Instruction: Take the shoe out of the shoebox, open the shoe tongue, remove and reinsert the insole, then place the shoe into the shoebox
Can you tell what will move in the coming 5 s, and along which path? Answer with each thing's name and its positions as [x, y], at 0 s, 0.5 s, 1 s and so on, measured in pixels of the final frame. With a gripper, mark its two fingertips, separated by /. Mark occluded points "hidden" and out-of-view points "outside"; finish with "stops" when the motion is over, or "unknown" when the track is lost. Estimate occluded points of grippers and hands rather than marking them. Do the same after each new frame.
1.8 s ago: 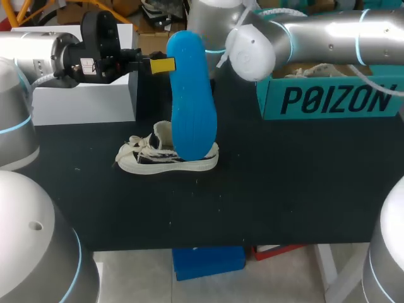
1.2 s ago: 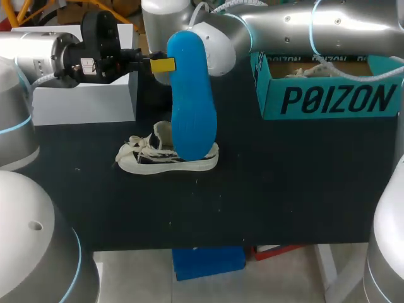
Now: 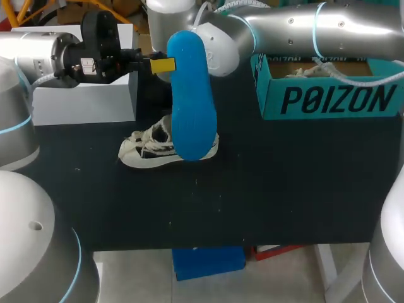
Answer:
white canvas sneaker: [169, 146] [187, 127] [202, 112] [198, 117] [192, 123] [196, 130] [199, 133] stops
robot's right gripper: [180, 132]/[180, 132] [207, 104]/[207, 103] [215, 101]/[215, 101] [211, 108]/[211, 108] [202, 125]/[203, 125] [204, 133]/[204, 133] [200, 134]/[214, 133] [192, 115]/[223, 117] [201, 102]/[233, 110] [204, 101]/[233, 113] [209, 92]/[233, 112]

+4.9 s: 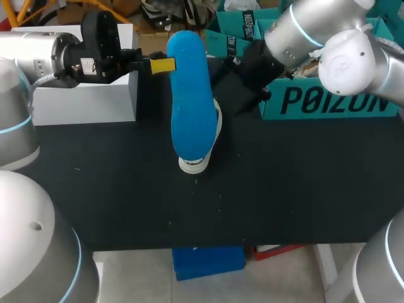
blue and white insole: [192, 97] [192, 97] [190, 104] [184, 120] [182, 126] [183, 129] [184, 135] [183, 140] [183, 145] [189, 131] [191, 119]
robot's left gripper: [175, 62]/[174, 63] [175, 62]/[174, 63] [175, 62]/[174, 63] [181, 100]/[181, 101] [175, 121]/[175, 122] [177, 120]/[177, 122] [166, 174]/[165, 174] [147, 209]/[147, 209] [164, 186]/[164, 186] [177, 159]/[177, 160] [179, 144]/[179, 145]
robot's right gripper: [207, 93]/[233, 111] [218, 85]/[235, 110] [224, 81]/[232, 107] [228, 82]/[230, 107] stops

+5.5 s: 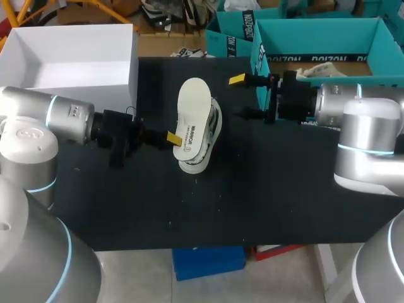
robot's left gripper: [181, 143]/[180, 144] [181, 143]/[180, 144] [181, 143]/[180, 144] [181, 143]/[180, 144] [180, 141]/[179, 143] [161, 132]/[147, 146] [171, 112]/[145, 122] [177, 114]/[143, 109] [193, 116]/[156, 109] [203, 118]/[166, 110] [202, 115]/[165, 109]
robot's right gripper: [229, 83]/[229, 108] [212, 92]/[217, 115] [194, 96]/[201, 117] [188, 105]/[191, 115] [188, 110]/[189, 112] stops

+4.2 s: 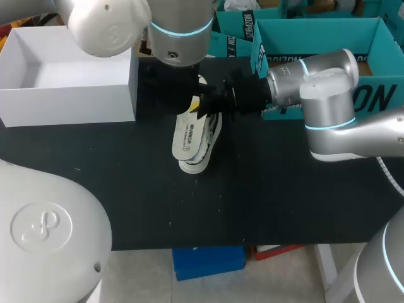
robot's left gripper: [197, 116]/[160, 108] [204, 118]/[166, 111] [202, 110]/[165, 103] [203, 87]/[168, 83] [203, 67]/[170, 67] [204, 57]/[172, 57] [204, 64]/[171, 64] [201, 85]/[165, 85] [193, 113]/[156, 112] [183, 126]/[145, 125] [174, 109]/[142, 116]

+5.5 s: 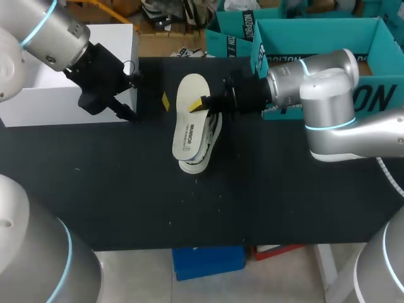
blue and white insole: [191, 117] [191, 117] [191, 117] [191, 117] [191, 117] [191, 117] [186, 125] [176, 138] [167, 151] [160, 166] [152, 181]
robot's left gripper: [167, 109]/[142, 121] [167, 108]/[143, 122] [158, 104]/[146, 126] [164, 107]/[162, 130] [178, 104]/[178, 118] [187, 107]/[187, 114] [188, 109]/[188, 111] [187, 112]/[187, 113] [169, 135]/[169, 136] [155, 166]/[154, 167] [151, 178]/[150, 179]
robot's right gripper: [188, 111]/[188, 112] [188, 111]/[188, 112] [188, 111]/[188, 112] [188, 111]/[188, 112] [188, 111]/[188, 112] [188, 111]/[188, 112] [188, 110]/[188, 112] [190, 105]/[194, 117] [204, 111]/[216, 134] [223, 125]/[237, 148] [235, 130]/[252, 155]

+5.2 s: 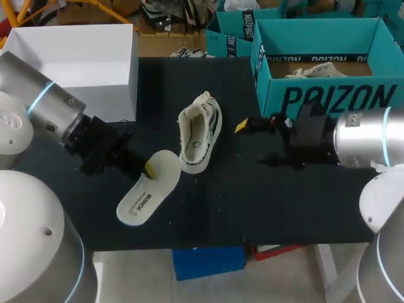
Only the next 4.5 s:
blue and white insole: [150, 187] [166, 171] [175, 162] [184, 151] [189, 148] [191, 146] [192, 141] [192, 141] [190, 143] [193, 140]
robot's left gripper: [154, 177]/[153, 178] [169, 163]/[168, 164] [177, 154]/[176, 155] [186, 144]/[185, 145] [191, 141]/[190, 142] [191, 138]/[190, 138] [194, 133]/[193, 134] [195, 133]/[192, 135] [193, 136]/[184, 142] [189, 146]/[187, 147]

